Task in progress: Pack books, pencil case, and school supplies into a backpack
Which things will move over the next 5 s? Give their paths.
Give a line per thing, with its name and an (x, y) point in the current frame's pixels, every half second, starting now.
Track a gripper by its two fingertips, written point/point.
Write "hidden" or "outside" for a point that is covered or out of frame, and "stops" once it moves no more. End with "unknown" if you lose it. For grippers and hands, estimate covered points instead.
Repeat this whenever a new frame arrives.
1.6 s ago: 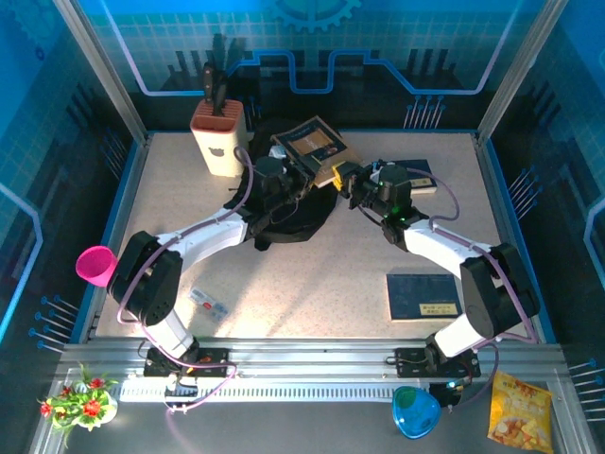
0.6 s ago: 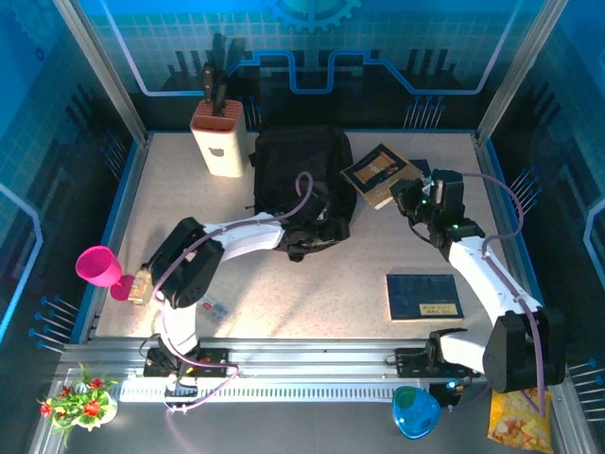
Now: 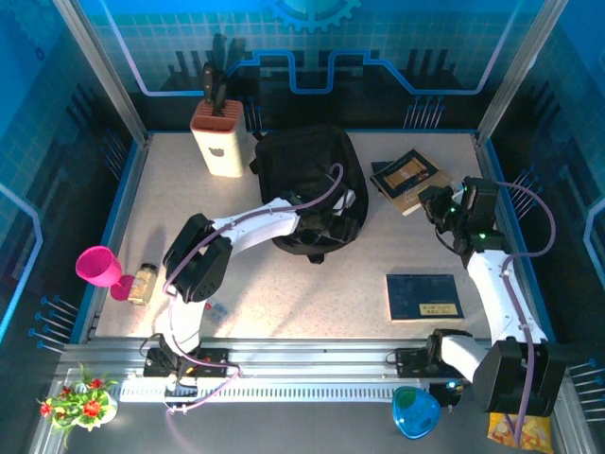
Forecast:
brown book: (412, 181) (413, 185) (415, 190) (396, 200) (378, 208) (373, 208) (371, 206) (376, 207) (371, 205) (356, 200) (346, 194)
black backpack: (311, 189) (312, 190) (314, 190) (315, 191) (319, 193) (320, 193) (320, 193) (320, 193) (322, 195) (327, 197) (328, 198)
left gripper: (350, 229)/(347, 234) (348, 218)/(346, 222) (347, 207)/(345, 211) (349, 189)/(347, 194) (360, 187)/(358, 192) (348, 209)/(346, 213) (334, 227)/(331, 232) (324, 219)/(322, 224) (324, 205)/(322, 210) (332, 184)/(330, 189) (336, 178)/(334, 183)
right gripper: (421, 194)/(422, 201) (423, 198)/(424, 205) (425, 202)/(426, 209) (408, 213)/(409, 220) (390, 217)/(391, 224) (385, 216)/(386, 222) (383, 214)/(384, 220) (389, 215)/(389, 222) (384, 212)/(385, 219) (371, 204)/(372, 212) (360, 198)/(361, 206)

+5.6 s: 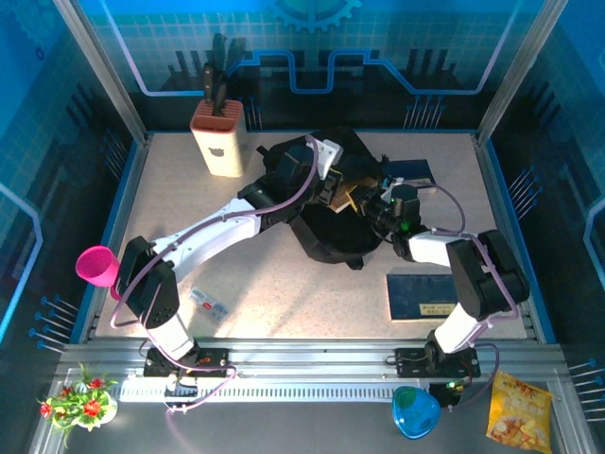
brown book: (338, 185) (324, 184) hidden hidden hidden hidden hidden hidden hidden hidden hidden
dark blue book: (424, 297) (424, 297) (424, 297) (424, 297) (418, 282) (411, 264) (407, 260) (411, 267) (414, 269) (406, 261) (406, 260)
black backpack: (326, 196) (324, 195) (319, 200) (314, 204) stops
left gripper: (337, 182)/(336, 186) (337, 183)/(335, 187) (323, 196)/(321, 202) (310, 209)/(308, 216) (326, 212)/(325, 219) (350, 211)/(349, 219) (368, 205)/(366, 212) (386, 216)/(384, 222) (398, 238)/(391, 243) (394, 252)/(373, 253) (392, 251)/(371, 253)
right gripper: (349, 192)/(351, 199) (336, 193)/(338, 201) (361, 217)/(371, 229) (387, 242)/(403, 258) (391, 242)/(409, 259) (390, 236)/(409, 253) (380, 246)/(402, 265) (398, 254)/(417, 277) (423, 250)/(438, 275) (417, 242)/(434, 267) (414, 245)/(431, 269)

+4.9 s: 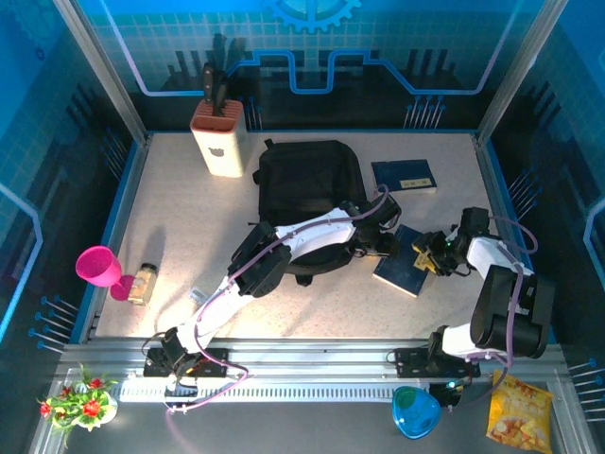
dark blue book: (406, 260) (403, 258) (405, 255) (405, 251) (378, 215) (349, 180) (342, 174) (334, 169) (340, 168) (364, 175) (389, 182)
left gripper: (391, 251)/(371, 253) (393, 251)/(373, 254) (395, 250)/(378, 254) (396, 249)/(385, 253) (369, 217)/(363, 222) (340, 184)/(338, 190) (332, 179)/(330, 186) (325, 175)/(323, 181) (324, 183)/(321, 188) (334, 209)/(329, 213) (344, 235)/(336, 237)
right gripper: (414, 246)/(432, 270) (412, 244)/(429, 267) (412, 242)/(428, 265) (412, 241)/(427, 264) (396, 225)/(409, 249) (376, 206)/(387, 232) (363, 196)/(371, 216) (349, 187)/(354, 201) (351, 183)/(353, 194) (374, 189)/(376, 198) (397, 194)/(398, 202)

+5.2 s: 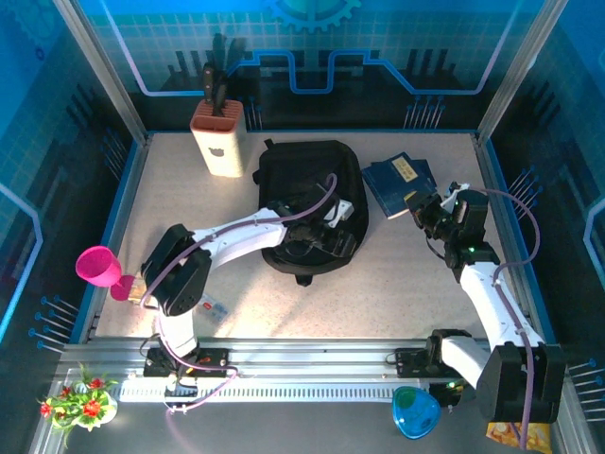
dark blue book: (399, 184) (398, 187) (402, 187) (405, 188) (410, 195) (398, 212) (366, 223) (350, 214) (326, 201) (319, 200) (312, 197)
left gripper: (348, 245)/(338, 247) (345, 249)/(333, 250) (344, 249)/(332, 249) (340, 250)/(333, 251) (339, 228)/(336, 231) (346, 190)/(344, 195) (352, 184)/(350, 189) (353, 183)/(351, 187) (351, 179)/(349, 184) (344, 175)/(342, 180) (333, 186)/(331, 191)
right gripper: (406, 197)/(407, 203) (406, 199)/(406, 205) (411, 199)/(412, 205) (415, 200)/(416, 206) (419, 207)/(420, 213) (408, 222)/(409, 229) (377, 232)/(378, 237) (359, 221)/(360, 227) (337, 207)/(338, 213) (328, 201)/(334, 213) (350, 192)/(357, 206)

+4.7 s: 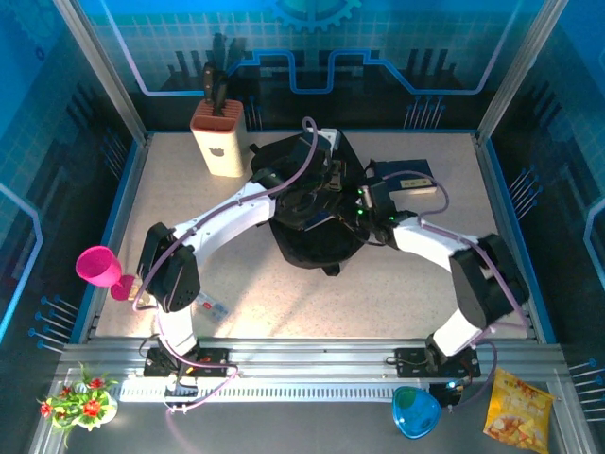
dark blue book: (404, 176) (404, 176) (404, 176) (404, 176) (401, 186) (404, 241) (406, 250) (406, 250) (406, 250) (403, 248) (403, 245)
left gripper: (341, 174)/(339, 179) (327, 194)/(325, 199) (326, 211)/(321, 219) (322, 213)/(319, 220) (322, 213)/(319, 220) (338, 204)/(335, 213) (389, 211)/(383, 218) (399, 232)/(382, 236) (391, 244)/(370, 246) stops
right gripper: (325, 199)/(333, 213) (366, 188)/(374, 202) (376, 170)/(393, 186) (372, 161)/(394, 183) (371, 182)/(395, 204) (385, 239)/(411, 264) (406, 222)/(426, 246) (418, 241)/(439, 263) (417, 252)/(436, 266) (413, 251)/(431, 264) (414, 248)/(430, 262)

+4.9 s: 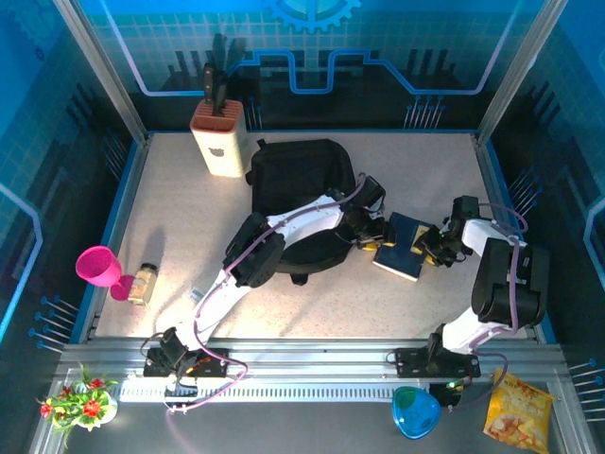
dark blue book: (403, 246) (403, 243) (403, 243) (384, 239) (365, 235) (362, 235) (354, 210) (339, 180) (332, 164) (329, 159) (329, 159)
left gripper: (391, 243)/(372, 248) (386, 242)/(374, 248) (383, 242)/(373, 247) (369, 241)/(358, 246) (355, 240)/(342, 244) (353, 238)/(344, 242) (345, 213)/(341, 219) (328, 186)/(326, 192) (323, 173)/(321, 179) stops
right gripper: (413, 249)/(430, 262) (416, 246)/(429, 260) (415, 245)/(428, 259) (395, 243)/(408, 255) (375, 242)/(388, 251) (372, 241)/(384, 251) (390, 224)/(401, 240) (379, 198)/(386, 222) (356, 184)/(361, 209) (341, 176)/(344, 196) (342, 174)/(344, 189)

